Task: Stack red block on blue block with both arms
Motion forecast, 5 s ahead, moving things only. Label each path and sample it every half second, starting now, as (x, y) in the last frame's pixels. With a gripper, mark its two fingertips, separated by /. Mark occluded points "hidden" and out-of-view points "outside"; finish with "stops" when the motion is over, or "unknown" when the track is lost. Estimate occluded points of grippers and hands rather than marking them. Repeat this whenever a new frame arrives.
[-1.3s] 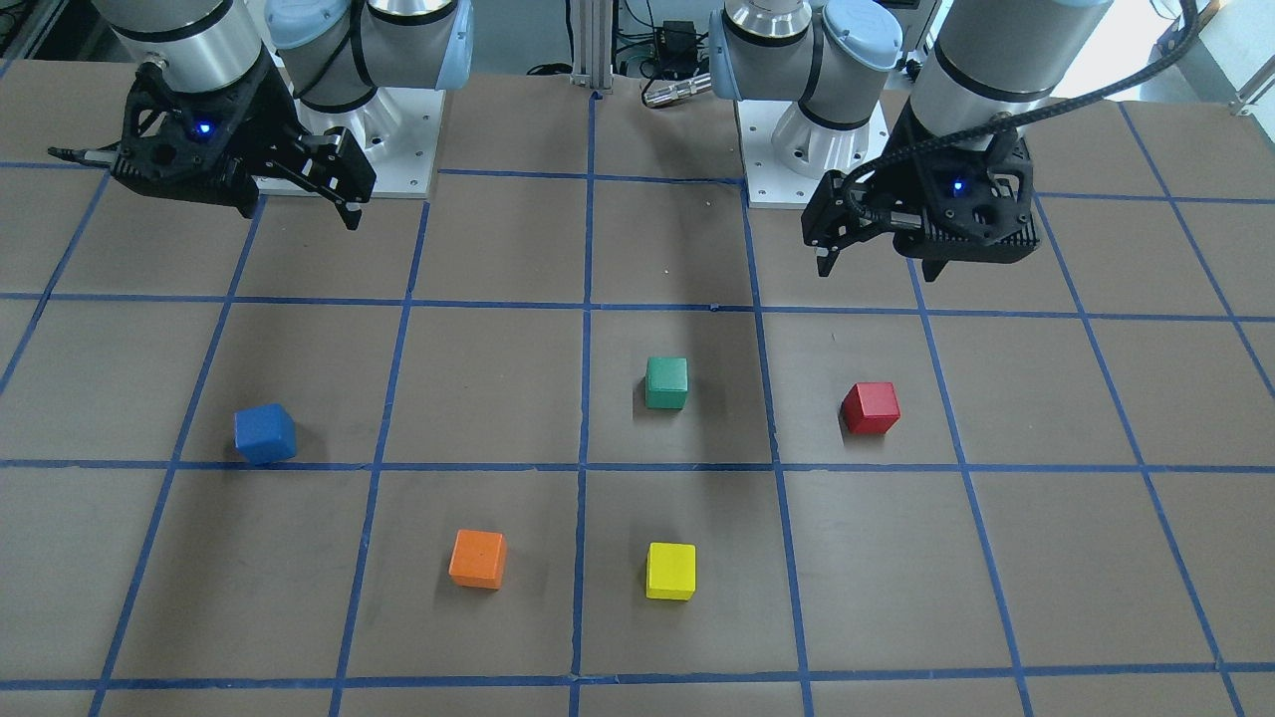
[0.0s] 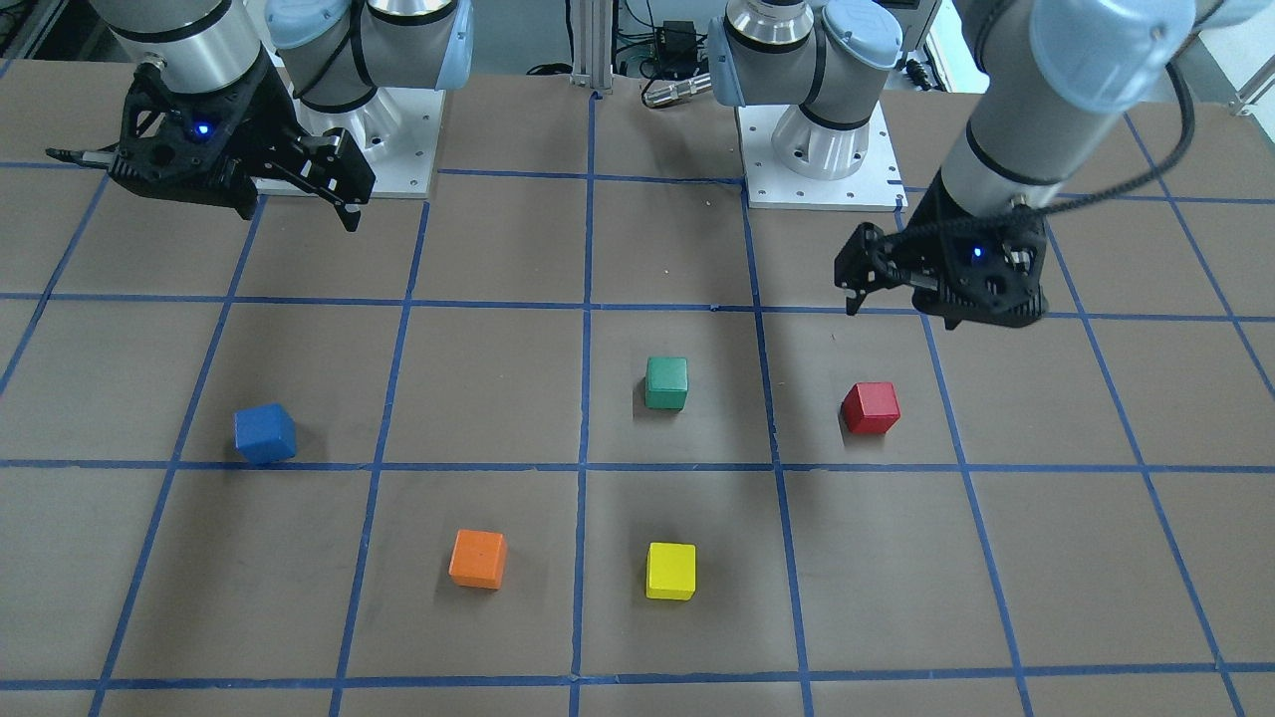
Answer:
red block: (871, 408) (871, 408) (871, 408) (871, 408) (861, 420) (748, 434) (627, 449) (586, 466) stops
robot's left gripper: (939, 321)/(851, 309) (935, 401)/(859, 394) (913, 417)/(844, 412) (895, 420)/(845, 416) (884, 429)/(844, 426) (794, 457)/(750, 453) (633, 465)/(589, 460) (610, 476)/(563, 470) (673, 474)/(593, 463) (900, 379)/(808, 358) (928, 298)/(832, 283)
robot's right gripper: (352, 224)/(257, 214) (350, 227)/(255, 216) (348, 229)/(254, 217) (350, 226)/(256, 215) (350, 227)/(256, 216) (352, 231)/(257, 220) (350, 233)/(256, 222) (350, 234)/(256, 223) (351, 236)/(258, 226) (363, 258)/(272, 247) (412, 347)/(322, 342)

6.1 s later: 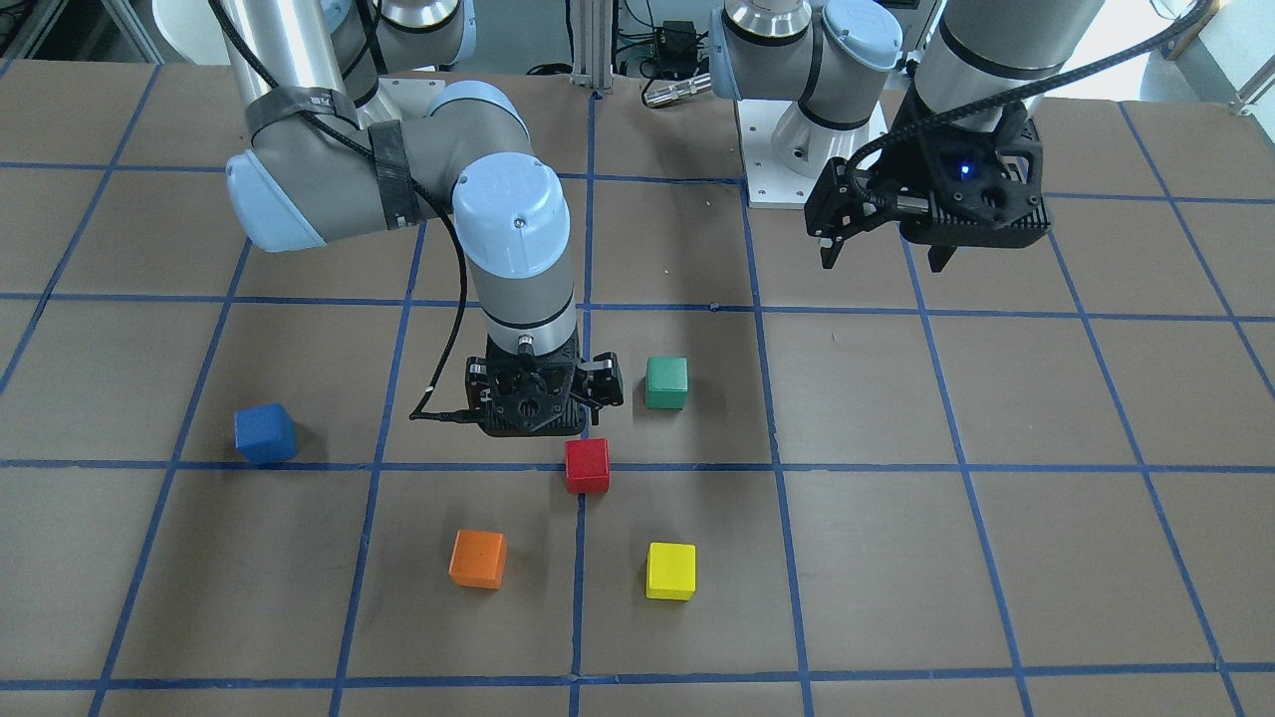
red block: (586, 466) (586, 466) (586, 466) (586, 466) (586, 466) (581, 456) (506, 433) (402, 406) (310, 387) (265, 401) (247, 410)
robot's right gripper: (591, 417)/(511, 419) (598, 447)/(522, 448) (605, 454)/(531, 454) (621, 462)/(549, 463) (627, 464)/(561, 465) (610, 461)/(567, 462) (556, 439)/(509, 436) (421, 408)/(371, 401) (338, 381)/(288, 381) (293, 392)/(243, 401) (260, 395)/(212, 409)

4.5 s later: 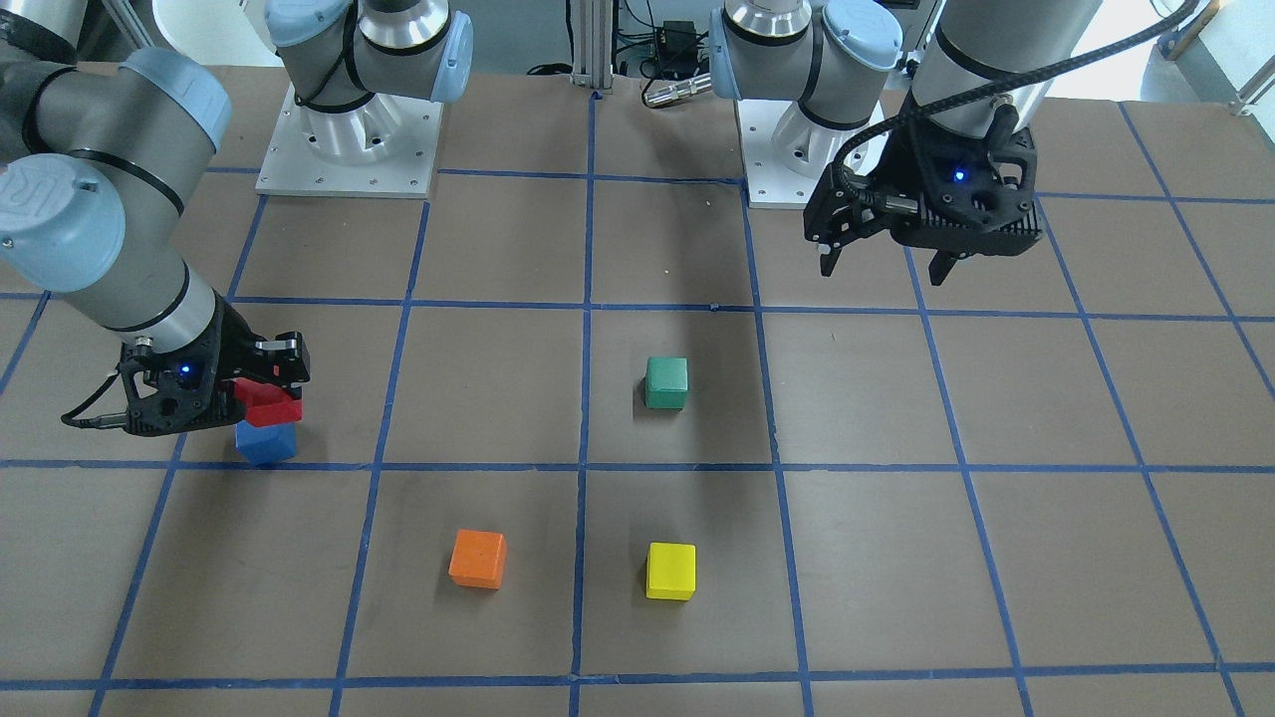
red block: (267, 400) (249, 409) (231, 418) stops
robot's right gripper: (296, 392)/(246, 400) (261, 393)/(213, 407) (258, 408)/(210, 422) (262, 412)/(215, 425) (266, 415)/(220, 427) (270, 413)/(212, 428) (258, 408)/(172, 427) (230, 328)/(133, 338) (338, 295)/(241, 293) (364, 280)/(267, 274) (351, 261)/(251, 253)

